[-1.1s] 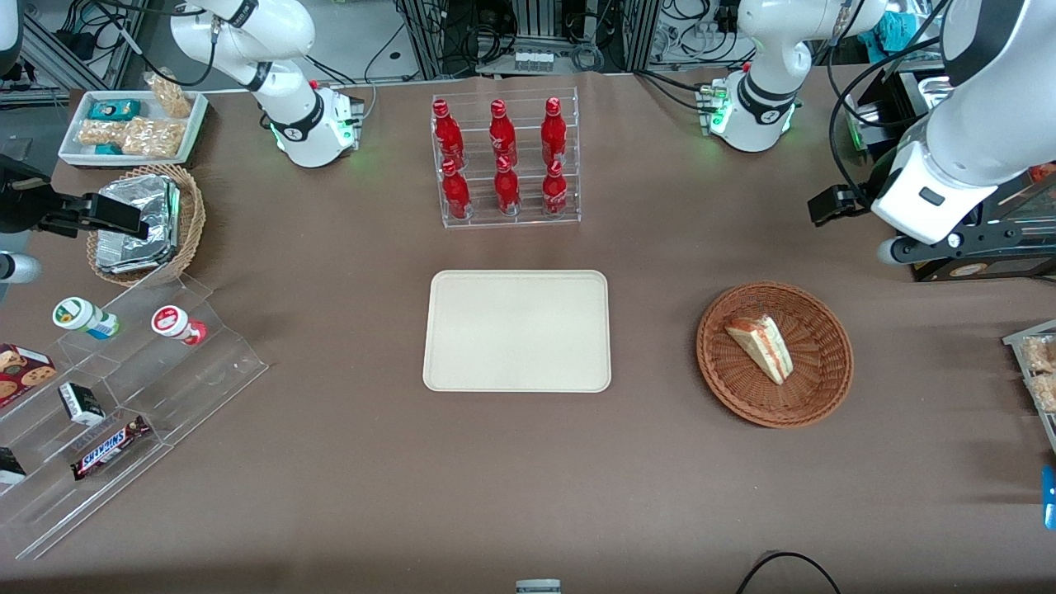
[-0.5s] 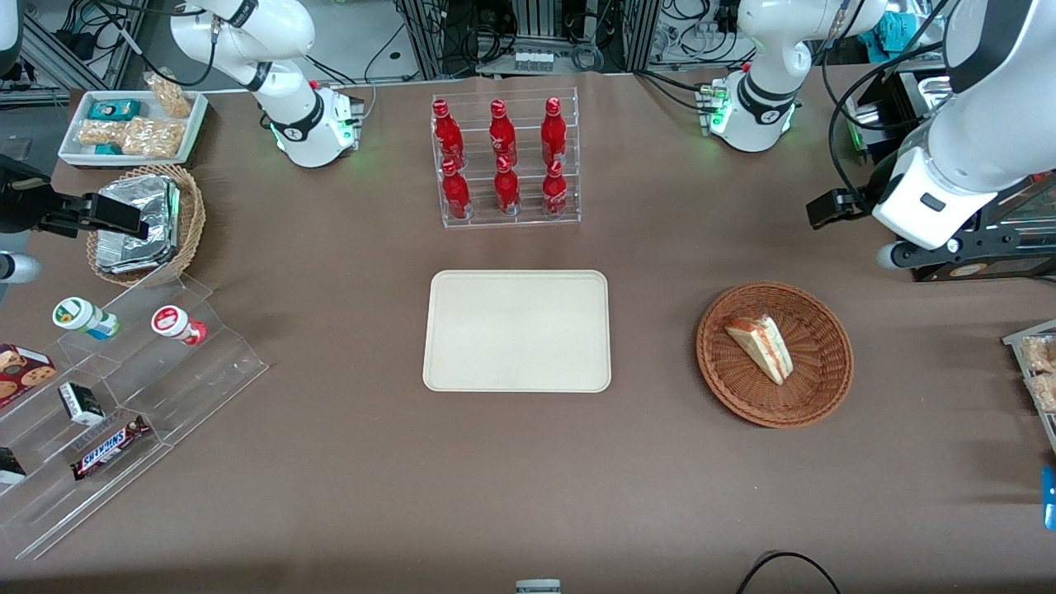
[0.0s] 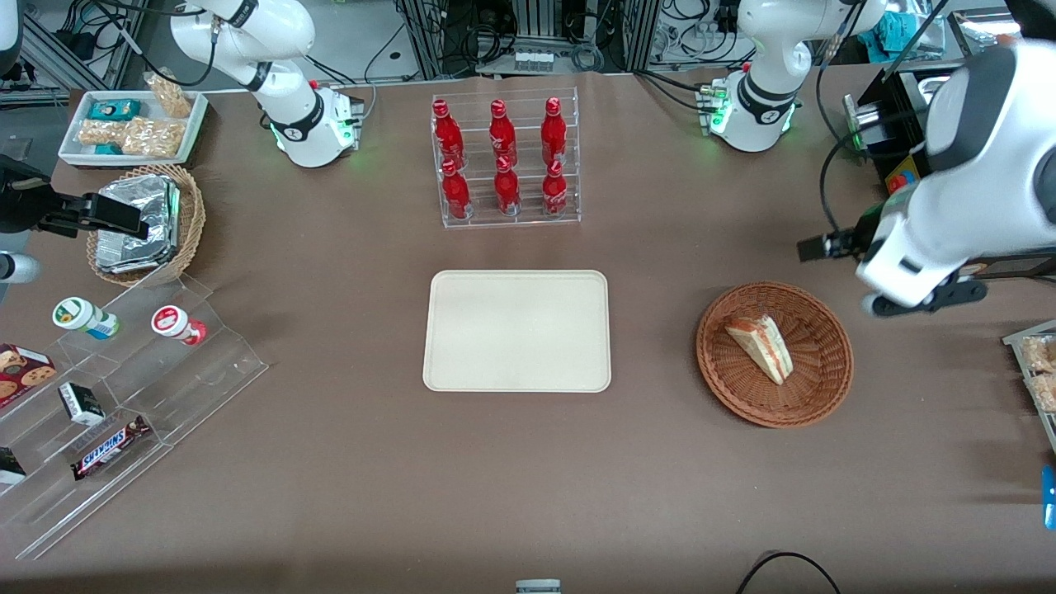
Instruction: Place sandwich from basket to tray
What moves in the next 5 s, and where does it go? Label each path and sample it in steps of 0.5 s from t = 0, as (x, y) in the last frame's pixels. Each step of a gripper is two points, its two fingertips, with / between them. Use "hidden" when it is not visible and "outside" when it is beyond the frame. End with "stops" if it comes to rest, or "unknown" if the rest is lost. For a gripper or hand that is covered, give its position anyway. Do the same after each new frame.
triangular sandwich: (761, 346) (761, 346) (761, 346) (761, 346) (761, 347) (758, 345) (711, 332) (590, 307) (525, 297) stops
gripper: (806, 254)/(866, 242) (756, 315)/(804, 302) (753, 331)/(793, 309) (749, 352)/(781, 323) (743, 351)/(773, 323) (753, 343)/(762, 334) (711, 316)/(717, 312) (579, 274)/(588, 274) (516, 272)/(527, 272) (509, 283)/(541, 282) (549, 294)/(599, 285)

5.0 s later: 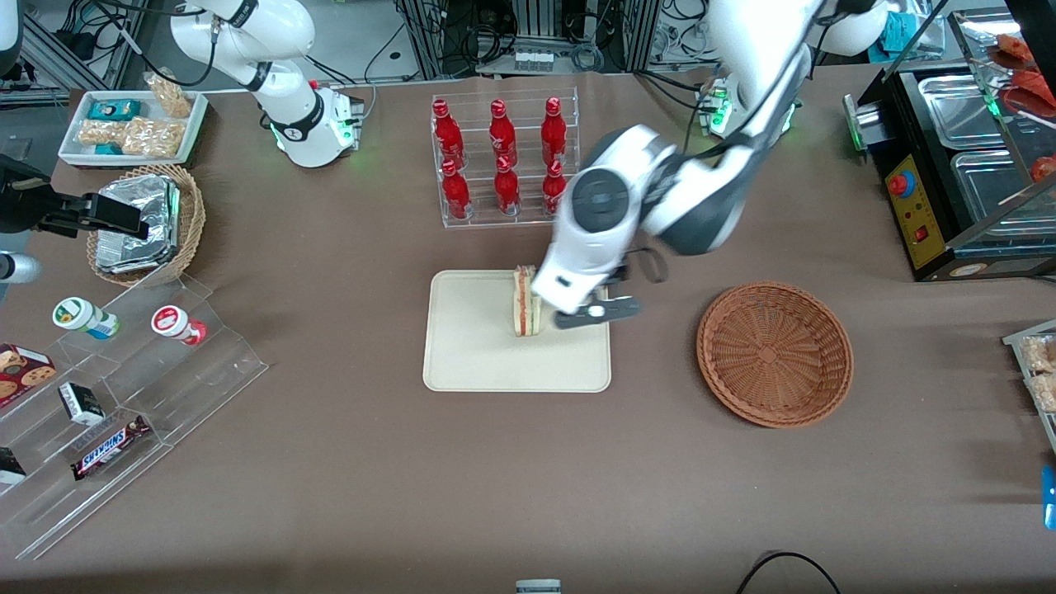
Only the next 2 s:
gripper: (556, 293)/(606, 284) (715, 261)/(773, 254) (795, 204)/(864, 197) (825, 210)/(895, 201) (857, 202)/(926, 194)

